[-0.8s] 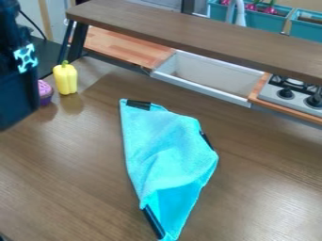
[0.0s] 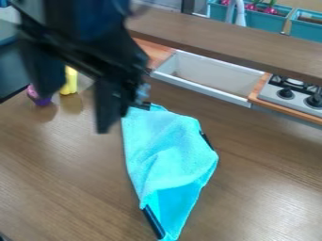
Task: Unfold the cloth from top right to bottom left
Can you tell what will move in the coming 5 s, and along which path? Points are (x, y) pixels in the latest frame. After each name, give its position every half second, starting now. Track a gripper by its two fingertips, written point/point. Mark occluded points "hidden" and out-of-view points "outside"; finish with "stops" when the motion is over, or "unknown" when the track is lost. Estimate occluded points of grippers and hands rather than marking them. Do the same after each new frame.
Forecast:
black robot gripper: (44, 98)/(103, 132) (120, 116)/(168, 148) (169, 127)/(210, 156) (198, 142)/(233, 170) (211, 153)/(242, 180) (207, 152)/(235, 176) (201, 146)/(228, 170) (201, 141)/(225, 162) (201, 140)/(213, 152) (202, 131)/(209, 137) (193, 118)/(200, 123)

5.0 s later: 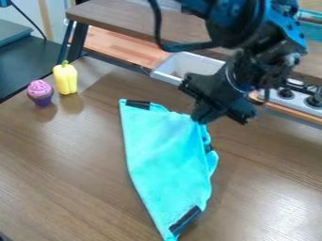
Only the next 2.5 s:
turquoise cloth with black tabs: (168, 161) (166, 160) (163, 161) (158, 164) (153, 166) (150, 167)
black robot gripper: (193, 118)/(200, 123) (173, 109)/(180, 112) (135, 106)/(144, 108) (106, 121)/(113, 122) (89, 127)/(93, 130) (74, 132)/(76, 137)

